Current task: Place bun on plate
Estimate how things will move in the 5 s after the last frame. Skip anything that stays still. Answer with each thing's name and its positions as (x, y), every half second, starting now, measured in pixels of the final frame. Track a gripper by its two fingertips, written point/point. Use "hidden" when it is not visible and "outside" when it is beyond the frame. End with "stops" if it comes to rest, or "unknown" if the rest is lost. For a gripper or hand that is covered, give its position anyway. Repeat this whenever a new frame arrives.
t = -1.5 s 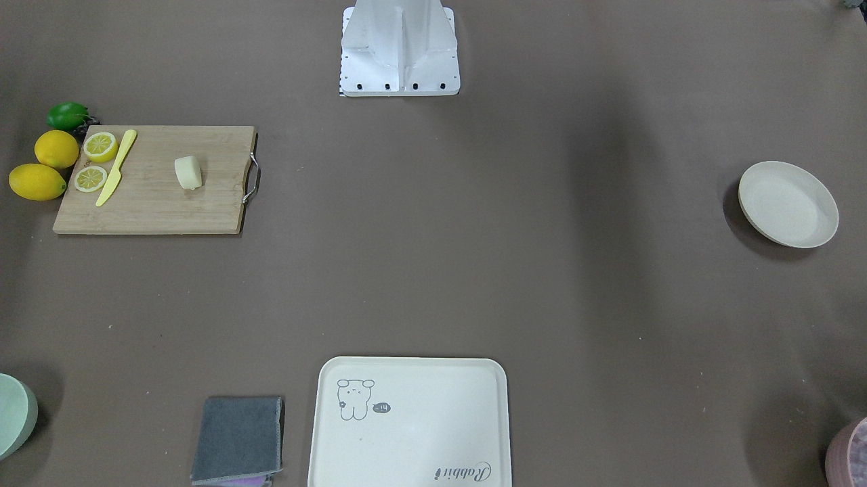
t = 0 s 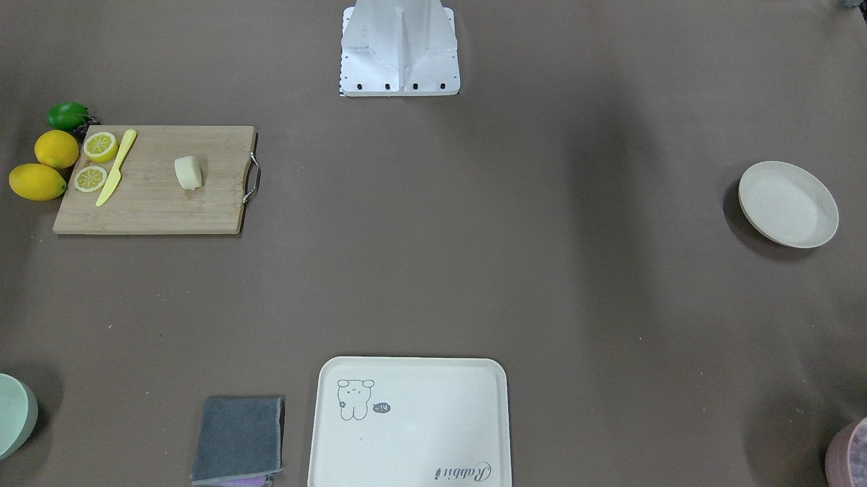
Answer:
robot's left gripper: outside outside outside outside outside outside outside/(861, 193) (862, 203)/(825, 196) (845, 204)/(808, 196) (842, 200)/(807, 194) (830, 199)/(805, 195)

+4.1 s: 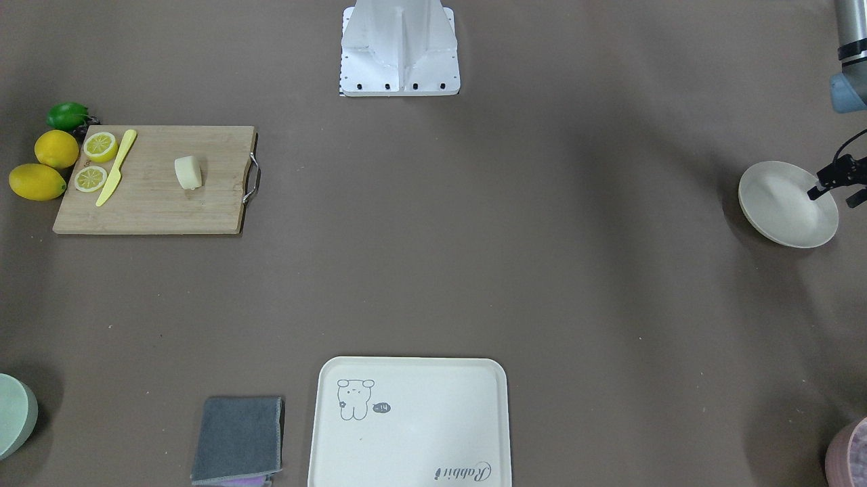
round cream plate: (788, 204) (786, 201) (783, 198) (780, 195) (736, 206) (691, 218) (634, 226) (541, 223) (447, 220) (421, 213) (414, 205)
robot's left gripper: (844, 203)/(808, 195) (836, 200)/(806, 195) (827, 199)/(806, 195) (815, 200)/(813, 199) (806, 210)/(805, 209) (784, 207)/(782, 207) (670, 225)/(668, 224) (566, 232)/(564, 232) (493, 212)/(491, 212) (451, 197)/(449, 197) (450, 200)/(448, 200)
robot's right gripper: outside outside outside outside outside outside (110, 242)/(51, 255) (174, 200)/(122, 215) (190, 179)/(142, 192) (204, 174)/(158, 185) (205, 169)/(161, 181)

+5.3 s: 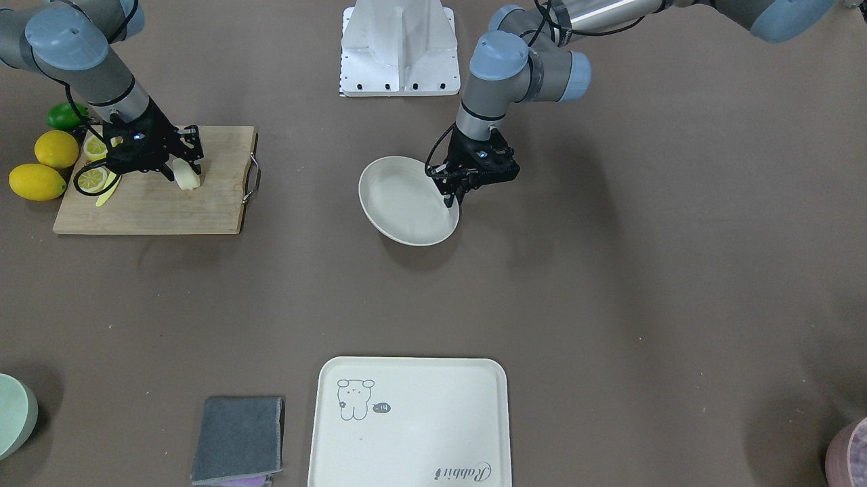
pale white bun: (186, 173) (187, 173) (209, 174) (265, 176) (322, 178) (362, 185) (392, 195) (404, 202) (393, 207) (382, 212) (378, 214)
robot's left gripper: (454, 204)/(450, 204) (460, 207)/(445, 209) (473, 205)/(447, 210) (515, 215)/(476, 219) (595, 240)/(546, 236) (694, 251)/(641, 247) (763, 234)/(710, 231) (831, 218)/(776, 214) outside outside outside
robot's right gripper: (198, 170)/(168, 178) (190, 173)/(182, 174) (193, 172)/(187, 174) (232, 175)/(227, 177) (317, 170)/(311, 171) (376, 192)/(371, 193) (403, 196)/(398, 197) (413, 196)/(402, 198) (417, 183)/(374, 190) (417, 179)/(368, 185) (374, 187)/(321, 191)

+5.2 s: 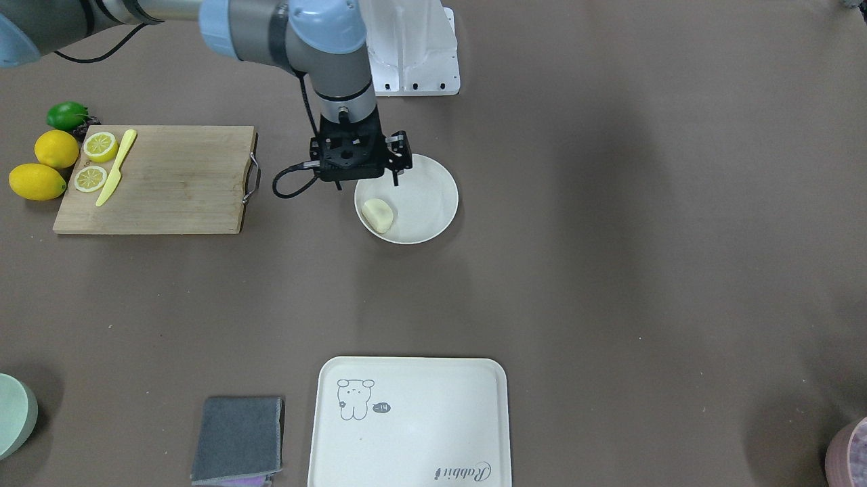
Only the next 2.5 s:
robot's right gripper: (298, 199)/(239, 202) (19, 207)/outside outside outside outside outside

